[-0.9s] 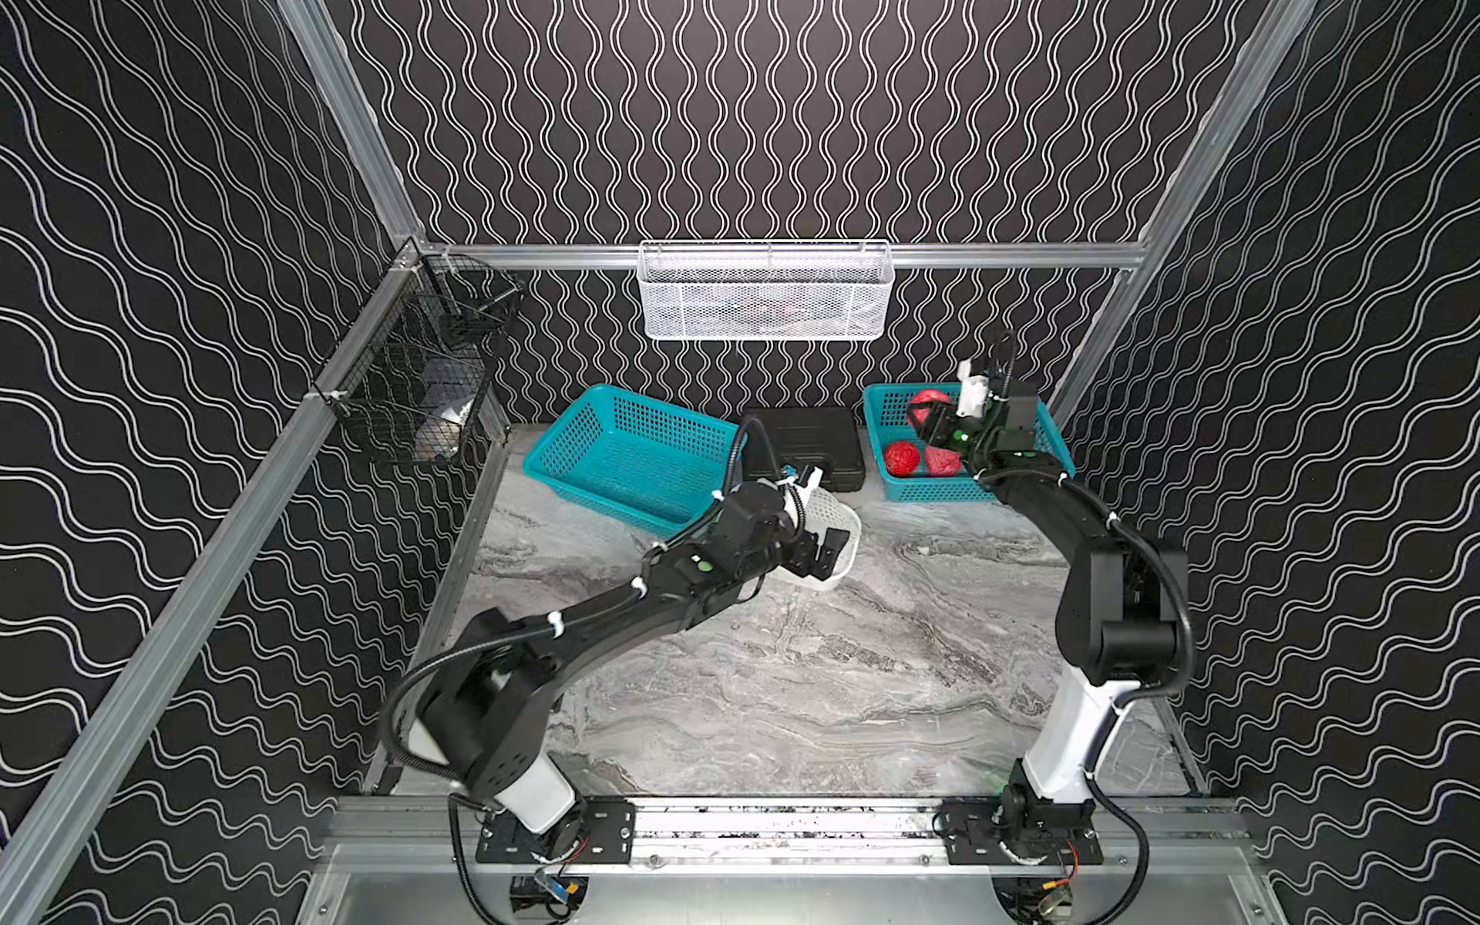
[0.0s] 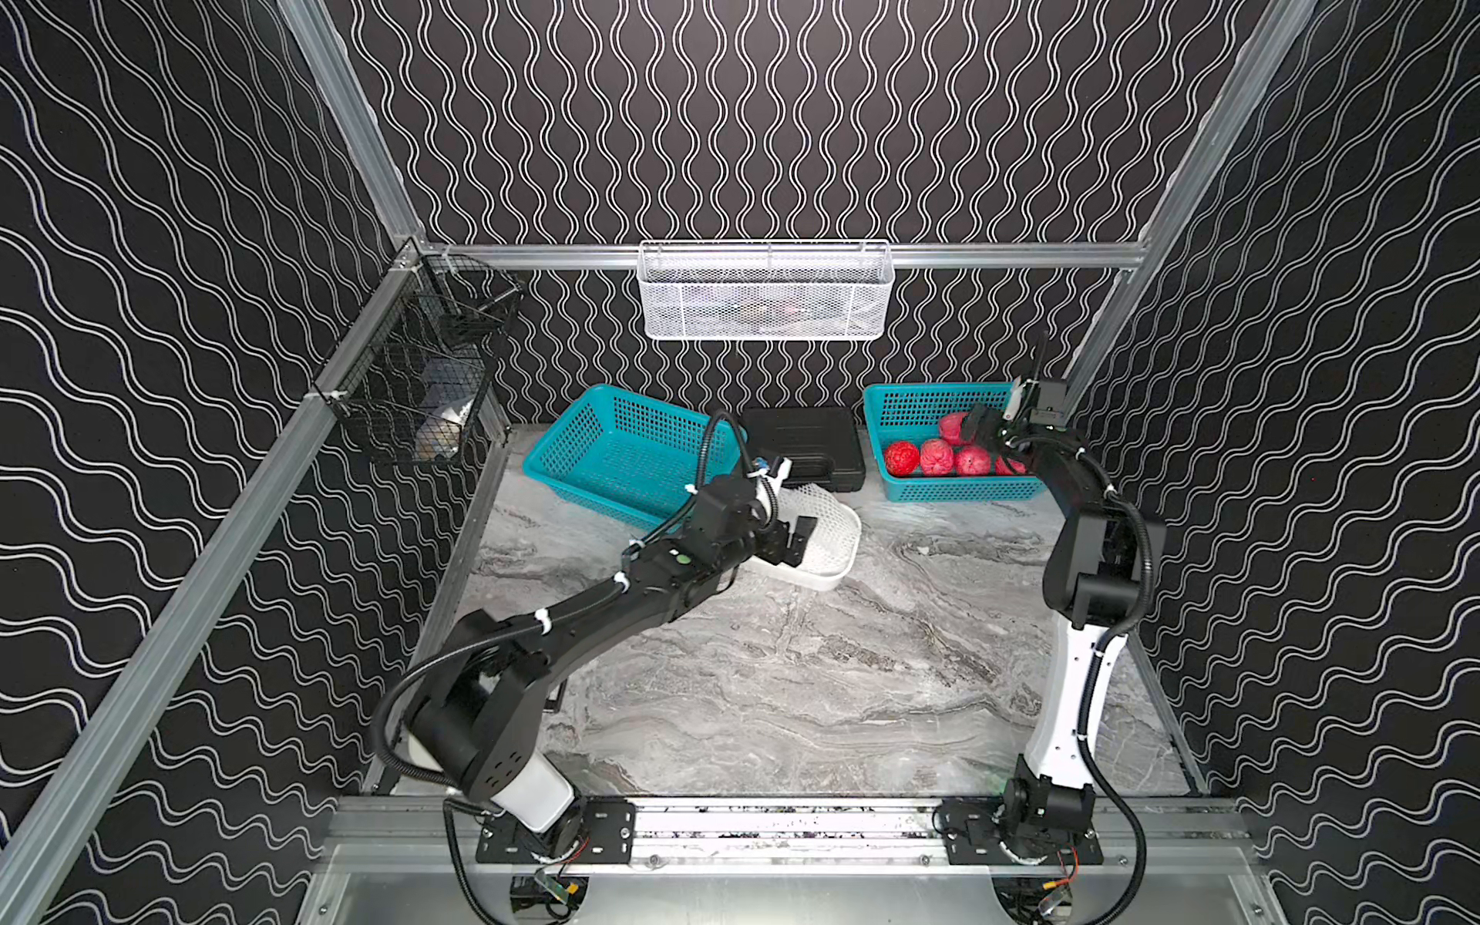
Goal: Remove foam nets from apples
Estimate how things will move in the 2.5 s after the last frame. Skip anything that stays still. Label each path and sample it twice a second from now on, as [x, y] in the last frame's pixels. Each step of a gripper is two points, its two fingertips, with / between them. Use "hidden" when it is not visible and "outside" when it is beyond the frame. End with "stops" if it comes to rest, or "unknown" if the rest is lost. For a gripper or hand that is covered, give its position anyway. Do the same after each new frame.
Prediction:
robot's left gripper: [765, 498]/[817, 522] [630, 551]/[692, 561] [574, 584]/[633, 584] [573, 576]/[632, 574] [576, 554]/[633, 551] [578, 555]/[634, 553]
robot's right gripper: [964, 421]/[1010, 439] [924, 453]/[978, 466] [916, 546]/[977, 553] [953, 558]/[1013, 572] stops

